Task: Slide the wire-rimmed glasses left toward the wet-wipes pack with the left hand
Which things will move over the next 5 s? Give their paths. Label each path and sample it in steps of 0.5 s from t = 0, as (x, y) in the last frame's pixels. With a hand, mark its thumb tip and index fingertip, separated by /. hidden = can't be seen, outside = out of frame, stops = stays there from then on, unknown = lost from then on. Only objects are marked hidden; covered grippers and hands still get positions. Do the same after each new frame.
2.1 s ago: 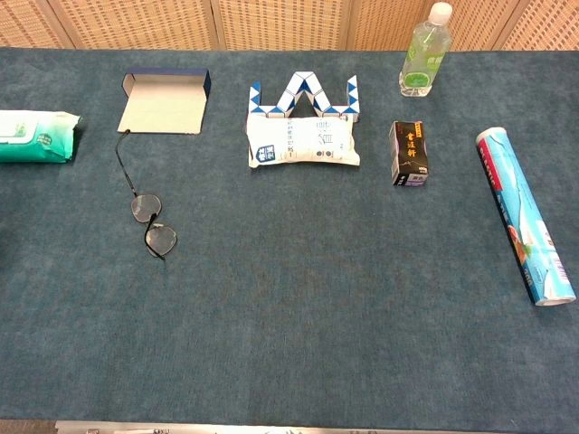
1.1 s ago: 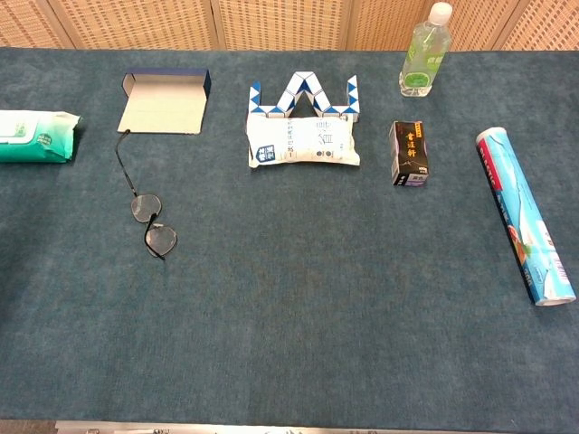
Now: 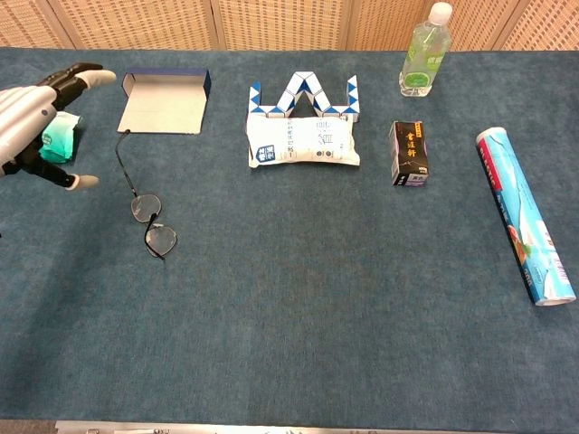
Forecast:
wire-rimmed glasses: (149, 216) (149, 216) (149, 216) (149, 216) (147, 214) (137, 204) (117, 194) (89, 190) stops
five-fingered robot hand: (97, 181)/(115, 77) (132, 176)/(153, 78) (143, 169)/(162, 75) (138, 160)/(152, 67) (128, 152)/(137, 59) (97, 147)/(104, 52) (56, 151)/(61, 55) (16, 154)/(13, 53) (26, 168)/(24, 63) outside outside

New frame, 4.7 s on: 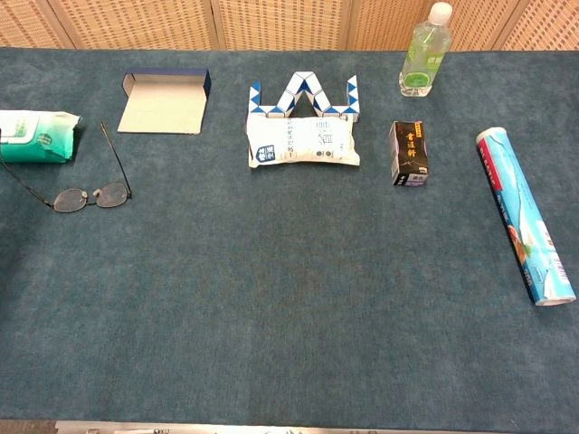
five-fingered robot hand: outside outside (8, 146)/(27, 70) (42, 157)/(65, 86) (66, 168)/(91, 103) (73, 178)/(99, 117) (74, 185)/(100, 126) (65, 164)/(88, 94) (79, 136)/(102, 53) (117, 125)/(144, 39) (108, 127)/(134, 50)

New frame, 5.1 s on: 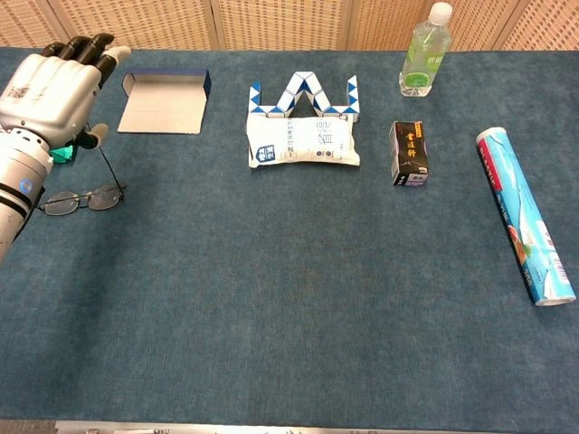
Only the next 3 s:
five-fingered robot hand: (103, 128)/(128, 52) (70, 141)/(93, 67) (54, 155)/(74, 84) (48, 174)/(67, 107) (52, 187)/(71, 125) (52, 191)/(71, 128) (52, 175)/(70, 102)

